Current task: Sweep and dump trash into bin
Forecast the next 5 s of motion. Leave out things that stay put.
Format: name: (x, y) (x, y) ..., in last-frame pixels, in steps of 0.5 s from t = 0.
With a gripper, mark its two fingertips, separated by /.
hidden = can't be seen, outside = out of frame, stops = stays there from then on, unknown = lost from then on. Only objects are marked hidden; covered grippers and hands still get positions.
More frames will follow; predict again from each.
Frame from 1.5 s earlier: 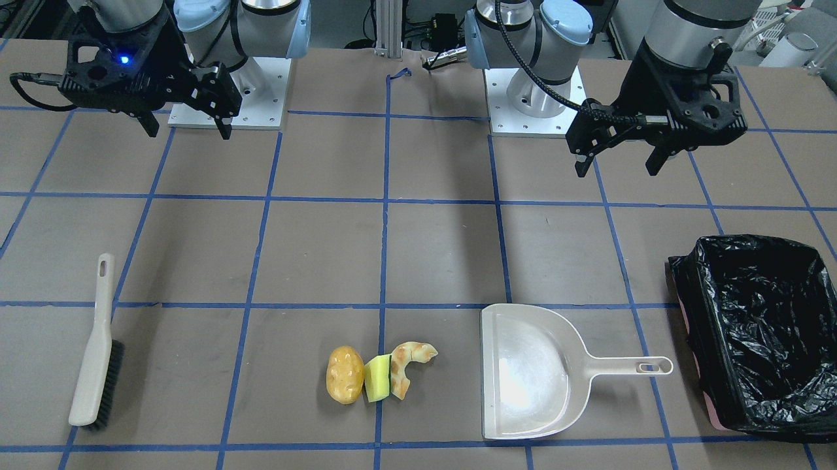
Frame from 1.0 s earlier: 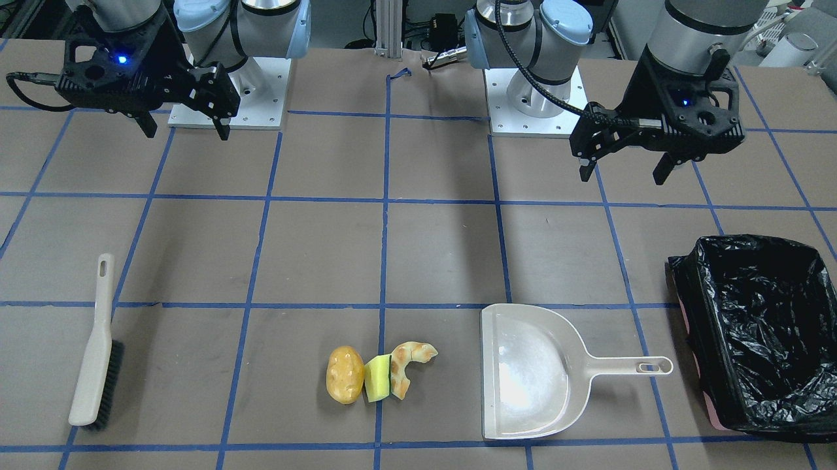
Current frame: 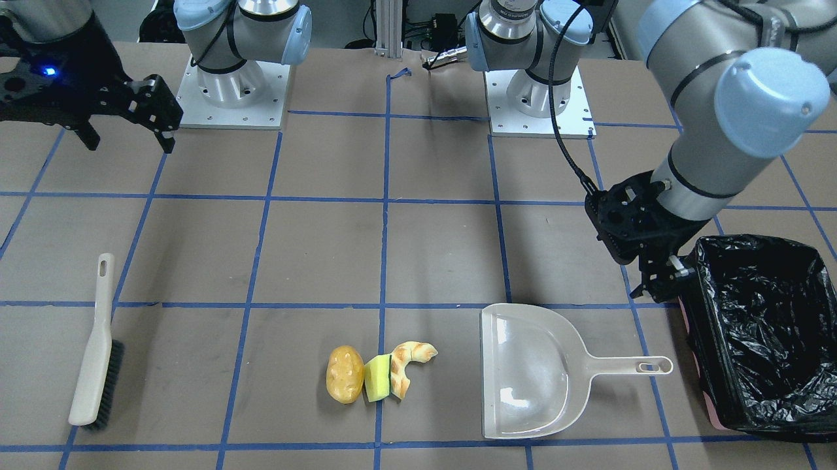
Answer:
white hand brush: (97, 350) (97, 350) (97, 350) (97, 350) (97, 350) (97, 350) (97, 350) (97, 350) (97, 350) (97, 350) (118, 359)
robot's left gripper: (633, 292)/(602, 240) (652, 355)/(636, 299) (649, 375)/(636, 320) (643, 388)/(628, 335) (635, 390)/(621, 338) (630, 390)/(618, 342) (621, 376)/(617, 357) (622, 376)/(618, 357) (624, 376)/(620, 358) (620, 377)/(616, 358) (616, 377)/(612, 358)
robot's right gripper: (170, 152)/(101, 148) (107, 188)/(36, 190) (93, 230)/(26, 237) (109, 260)/(50, 268) (123, 276)/(69, 283) (131, 281)/(82, 286) (132, 283)/(91, 286) (130, 285)/(93, 286) (125, 286)/(100, 287) (120, 286)/(106, 286) (117, 292)/(102, 293)

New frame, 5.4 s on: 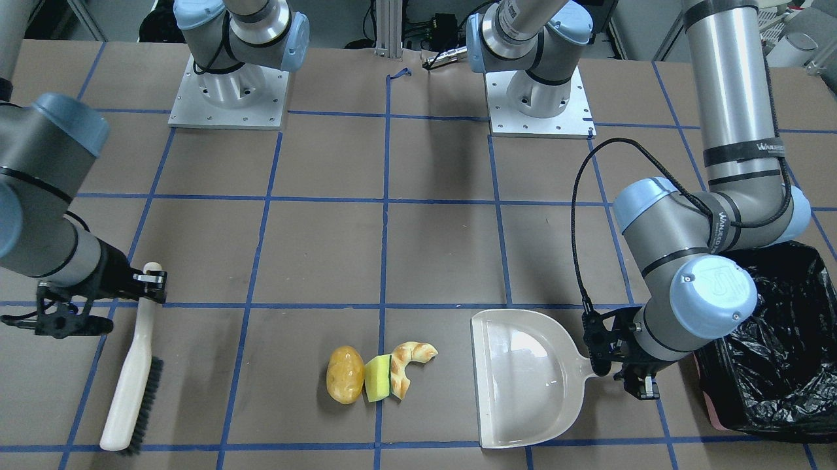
white hand brush: (136, 367) (210, 362) (258, 352) (303, 341) (322, 335) (352, 338) (392, 340) (436, 338) (474, 329) (476, 324) (466, 321)
yellow-brown potato: (345, 375) (345, 375) (345, 375) (345, 375) (351, 376) (378, 384) (420, 393) (465, 401) (499, 405) (509, 407) (512, 408)
yellow-green sponge: (378, 377) (378, 377) (378, 377) (378, 377) (379, 378) (406, 387) (448, 394) (499, 398) (532, 398) (542, 398) (543, 398)
curved croissant: (408, 364) (408, 364) (408, 364) (408, 364) (408, 364) (426, 361) (448, 358) (472, 357) stops
robot's right gripper: (163, 298)/(148, 298) (241, 297)/(227, 296) (290, 285)/(276, 284) (324, 279)/(310, 278) (343, 276)/(330, 275) (372, 278)/(359, 277) (411, 280)/(397, 278) (454, 278)/(440, 276) (488, 273)/(475, 271) (516, 260)/(502, 260) (512, 261)/(498, 260)

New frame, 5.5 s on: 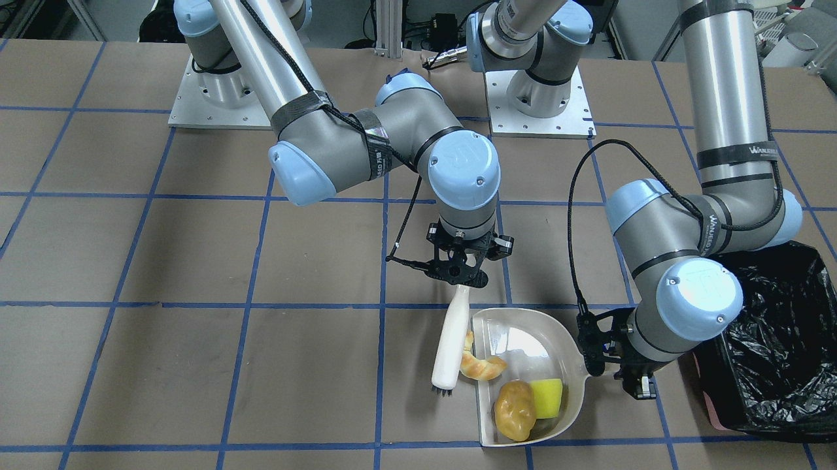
white hand brush: (455, 319) (457, 313) (459, 308) (462, 303) (484, 305) (507, 308) (507, 306) (482, 298) (464, 293) stops
robot's right gripper: (477, 258)/(463, 255) (456, 251)/(443, 247) (460, 249)/(447, 245) (482, 248)/(469, 245) (512, 242)/(498, 239) (532, 247)/(518, 245) (548, 245)/(534, 242) (522, 232)/(508, 228) (493, 232)/(480, 227) (486, 233)/(473, 228) (487, 241)/(475, 236)

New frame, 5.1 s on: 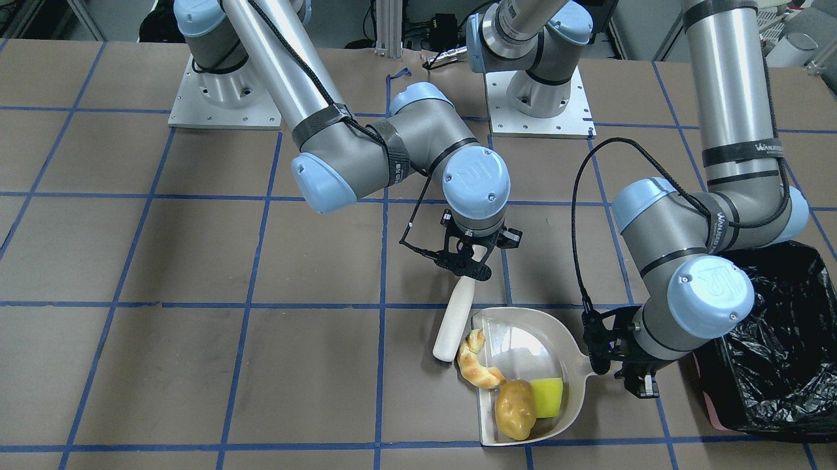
white hand brush: (462, 298) (475, 306) (498, 316) (491, 305) (446, 304) (342, 327) (216, 351) (161, 354) (107, 358) (83, 357) (91, 349)
white dustpan: (541, 375) (541, 375) (541, 375) (543, 375) (545, 376) (557, 380) (601, 379) (673, 361) (745, 343) (799, 319) (821, 294)
yellow-brown potato: (515, 410) (519, 410) (516, 412) (516, 411) (519, 411) (536, 415) (588, 412) (674, 391) (759, 370) (818, 342) (833, 313)
yellow-green sponge: (547, 397) (553, 398) (554, 399) (555, 399) (557, 400) (572, 402) (619, 398) (698, 373) (776, 348) (819, 334) hidden
curved croissant: (479, 362) (488, 363) (509, 367) (512, 365) (512, 364) (524, 366) (568, 364) (643, 343) (718, 323) (775, 296) (802, 268)
robot's left gripper: (616, 375)/(612, 357) (615, 376)/(611, 357) (615, 376)/(611, 357) (616, 375)/(612, 357) (618, 376)/(613, 357) (629, 377)/(623, 358) (677, 371)/(668, 352) (750, 346)/(737, 327) (828, 315)/(811, 297) outside outside
robot's right gripper: (488, 242)/(476, 238) (500, 249)/(487, 245) (528, 256)/(515, 252) (528, 247)/(515, 243) (486, 231)/(472, 226) (388, 258)/(374, 253) (243, 281)/(227, 279) (146, 288)/(131, 287) (117, 295)/(102, 294) (107, 291)/(92, 291) (120, 285)/(105, 285)

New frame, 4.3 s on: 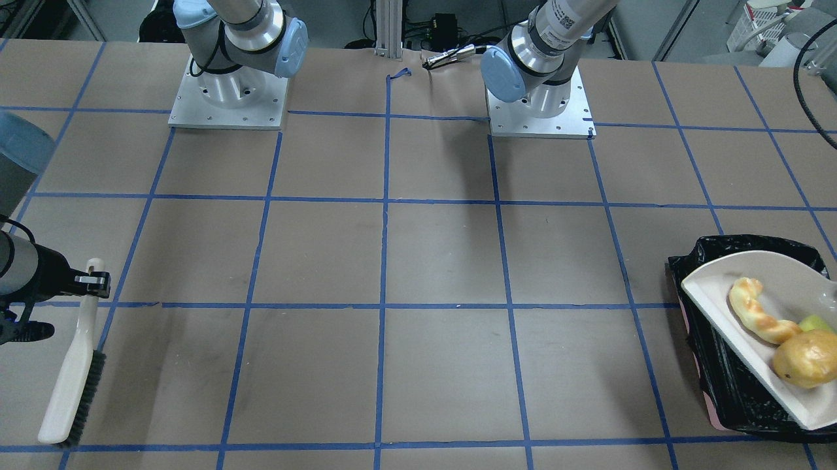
white hand brush: (77, 360) (89, 352) (93, 345) (96, 339) stops
white dustpan: (785, 333) (816, 303) (824, 285) (830, 268) (832, 262) (835, 260) (836, 260) (836, 262) (836, 264) (836, 267) (836, 278)
yellow-brown potato: (806, 359) (832, 322) (832, 305) (829, 289) (822, 291) (812, 298) (807, 299) (803, 302) (773, 298) (723, 291) (718, 290)
yellow-green sponge: (819, 334) hidden hidden hidden hidden hidden hidden hidden hidden (836, 299) hidden
curved croissant: (758, 312) (795, 277) (807, 261) (815, 248) (818, 245) (818, 247) (818, 249) (819, 252) (790, 268) (736, 294) (731, 296)
robot's right gripper: (107, 293)/(92, 293) (115, 287)/(100, 287) (120, 285)/(106, 285) (123, 288)/(82, 286) (97, 289)/(38, 287) (89, 254)/(18, 251) (168, 241)/(97, 240) (229, 230)/(162, 238) (232, 218)/(166, 225) (231, 214)/(165, 221) (231, 210)/(165, 217)

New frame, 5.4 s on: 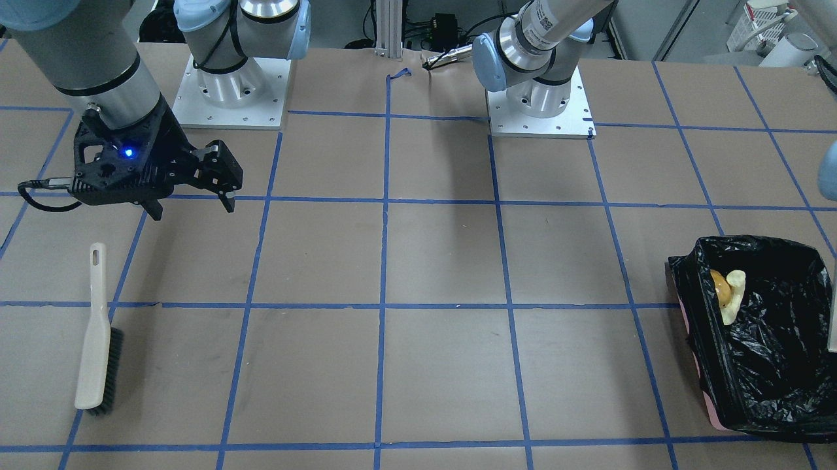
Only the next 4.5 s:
white dustpan: (836, 287) (836, 294) (836, 298) (836, 299) (836, 310) (833, 322) (737, 335) (647, 349) (605, 363) (570, 375)
robot's left gripper: outside outside outside outside outside outside outside (749, 365)/(742, 344) (682, 373)/(675, 353) (649, 377)/(644, 357)

